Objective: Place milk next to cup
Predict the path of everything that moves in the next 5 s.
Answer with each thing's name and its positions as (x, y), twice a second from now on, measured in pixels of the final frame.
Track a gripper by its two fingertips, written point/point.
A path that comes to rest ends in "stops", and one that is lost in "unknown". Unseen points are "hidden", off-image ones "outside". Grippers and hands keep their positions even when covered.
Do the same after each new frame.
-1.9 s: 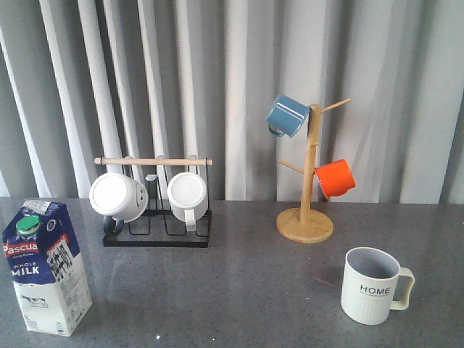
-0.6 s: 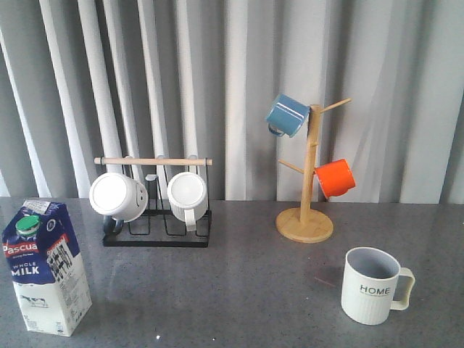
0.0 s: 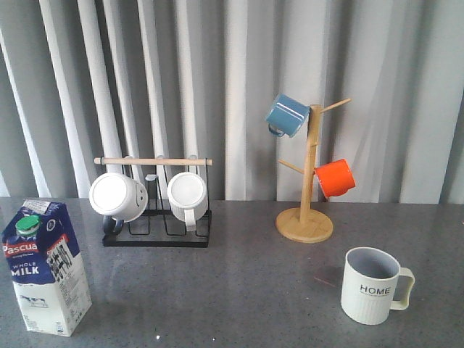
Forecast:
white HOME mug: (375, 286) (375, 286) (375, 286) (375, 286) (375, 286) (375, 286) (375, 286) (374, 286) (367, 285) (345, 287) (277, 295)
robot's left gripper: outside outside outside/(28, 238) outside/(40, 243) stops
robot's right gripper: outside outside (432, 302)/outside (420, 291)/(463, 283) (429, 304)/outside (446, 314)/outside (425, 304)/(463, 300) (416, 298)/(450, 298) (406, 293)/(437, 293) (366, 269)/(367, 269) (297, 279)/(299, 279)

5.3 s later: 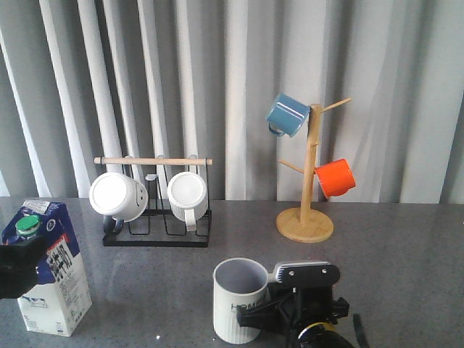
white HOME mug: (244, 300) (233, 305) stops
blue and white milk carton: (47, 268) (47, 268) (47, 268) (47, 268) (47, 268) (47, 268) (47, 268) (47, 268) (47, 268) (64, 262) (83, 255)
robot's left gripper: outside/(40, 243) outside/(40, 243) outside/(40, 243) outside/(40, 243) outside/(40, 243) outside/(40, 243) outside/(27, 214) outside/(47, 195) (17, 221)/(64, 217) (35, 226)/(57, 223) (35, 226)/(57, 224)
robot's right gripper: (273, 284)/(275, 284) (259, 296)/(275, 293) (299, 295)/(318, 287) (434, 202)/(458, 198) outside stops

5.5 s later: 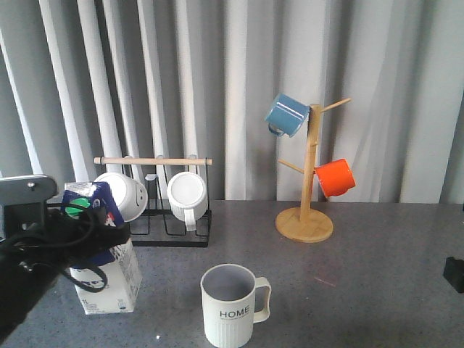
blue and white milk carton: (102, 249) (170, 270) (175, 276) stops
robot's left gripper: (80, 215)/(103, 212) (155, 235)/(178, 234) (163, 241)/(186, 241) (164, 241)/(187, 241) (157, 241)/(191, 241) (136, 196)/(184, 194) (129, 146)/(129, 146) (210, 196)/(210, 196) (161, 328)/(161, 328) outside outside

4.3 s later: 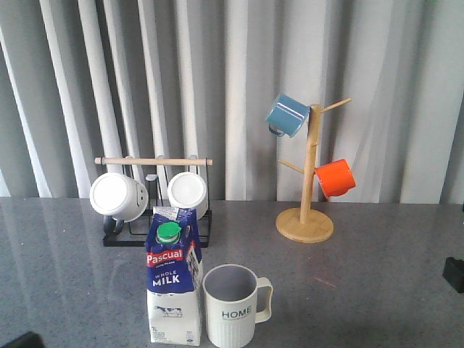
robot's left gripper: (35, 345)/(35, 345) outside outside outside outside stops

